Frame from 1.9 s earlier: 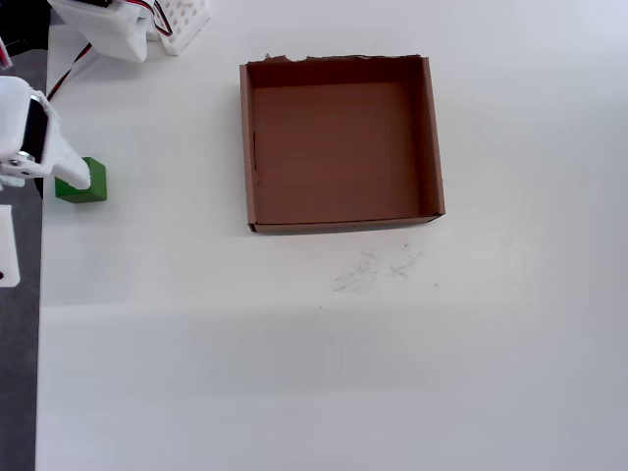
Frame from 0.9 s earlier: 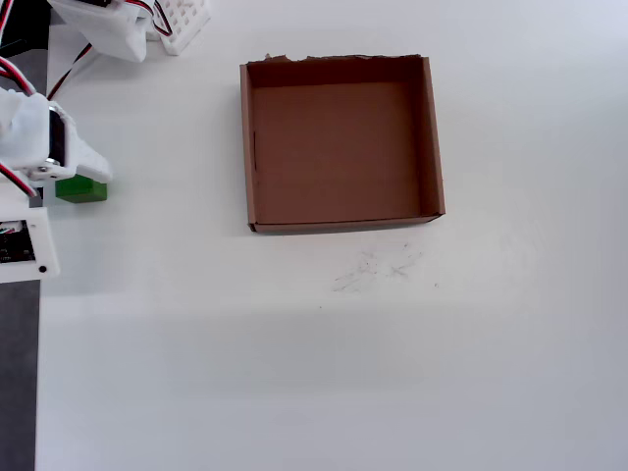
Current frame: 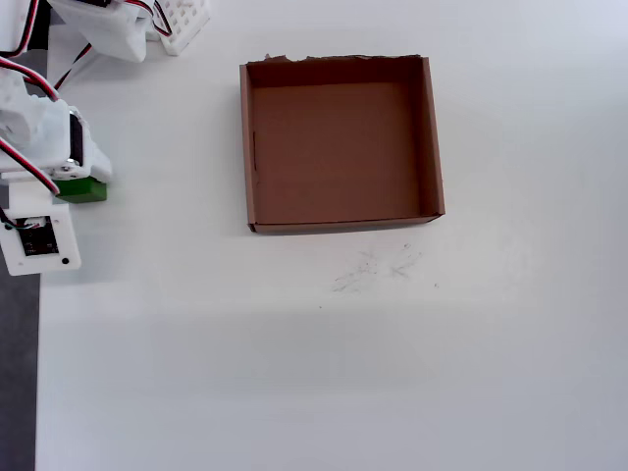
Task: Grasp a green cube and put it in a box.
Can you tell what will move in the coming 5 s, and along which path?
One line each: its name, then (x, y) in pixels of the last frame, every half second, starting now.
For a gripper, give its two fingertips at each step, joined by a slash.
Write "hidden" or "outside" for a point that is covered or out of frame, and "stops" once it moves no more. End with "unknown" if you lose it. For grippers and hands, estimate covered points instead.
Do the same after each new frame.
green cube: (81, 181) (83, 183) (113, 183) (183, 174) (246, 160) (283, 143) (303, 133) stops
gripper: (73, 194)/(91, 193) (77, 199)/(87, 198) (91, 193)/(101, 193) (150, 196)/(162, 196) (234, 166)/(247, 166) (304, 160)/(316, 158) (282, 150)/(294, 148) (276, 151)/(305, 148) (198, 185)/(219, 185) (147, 165)/(161, 164) (146, 151)/(159, 151)

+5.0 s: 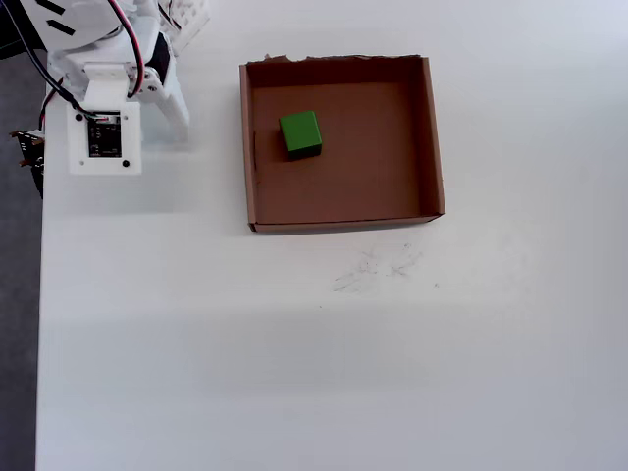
gripper: (146, 151)/(159, 151) (147, 138)/(158, 139) (147, 138)/(158, 138) (148, 136)/(161, 138) stops

